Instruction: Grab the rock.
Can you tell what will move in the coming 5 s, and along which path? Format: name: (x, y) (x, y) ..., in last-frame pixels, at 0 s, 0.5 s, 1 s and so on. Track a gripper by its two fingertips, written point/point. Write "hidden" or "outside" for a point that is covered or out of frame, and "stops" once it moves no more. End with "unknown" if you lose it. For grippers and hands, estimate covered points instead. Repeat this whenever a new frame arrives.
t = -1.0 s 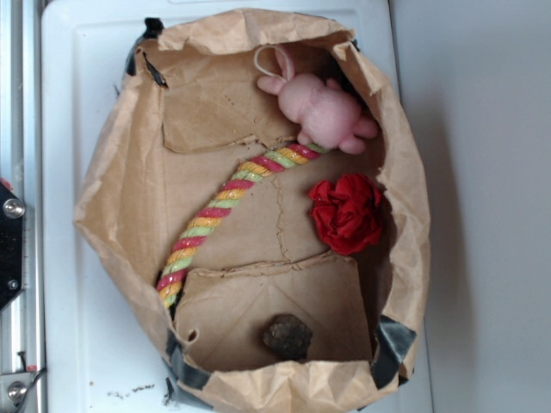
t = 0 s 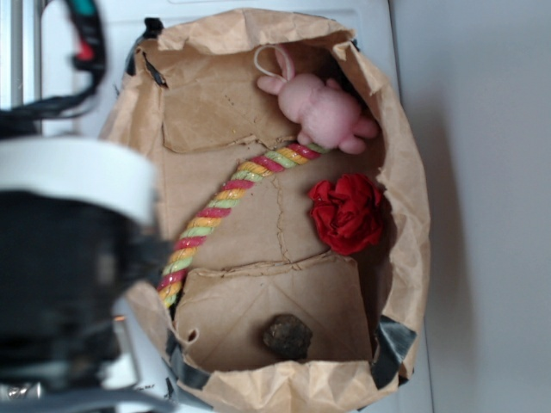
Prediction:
black robot gripper: (56, 258)/(164, 251) (117, 247)/(230, 238) (178, 237)/(296, 225) (209, 239)/(329, 223) (237, 241)/(349, 219) (228, 241)/(340, 219) (228, 245)/(337, 224) (229, 254)/(331, 232) (231, 254)/(331, 231) (230, 253)/(331, 230) (226, 251)/(327, 228)

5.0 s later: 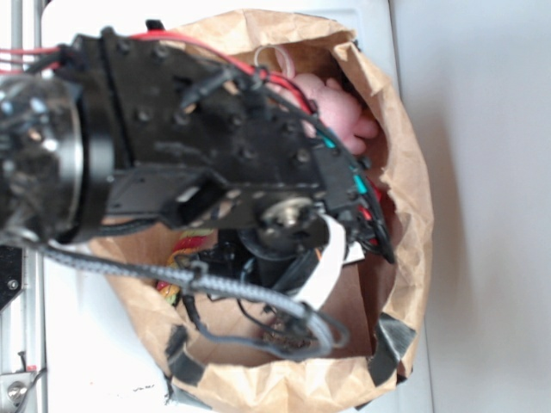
black robot gripper: (226, 251)/(327, 228) (211, 256)/(310, 235) (215, 286)/(313, 271) (241, 319)/(331, 308) (246, 330)/(329, 318) (251, 334)/(325, 323) (259, 338)/(314, 328) (261, 335)/(308, 327) (255, 318)/(304, 310) (257, 288)/(310, 283) (271, 245)/(329, 241)

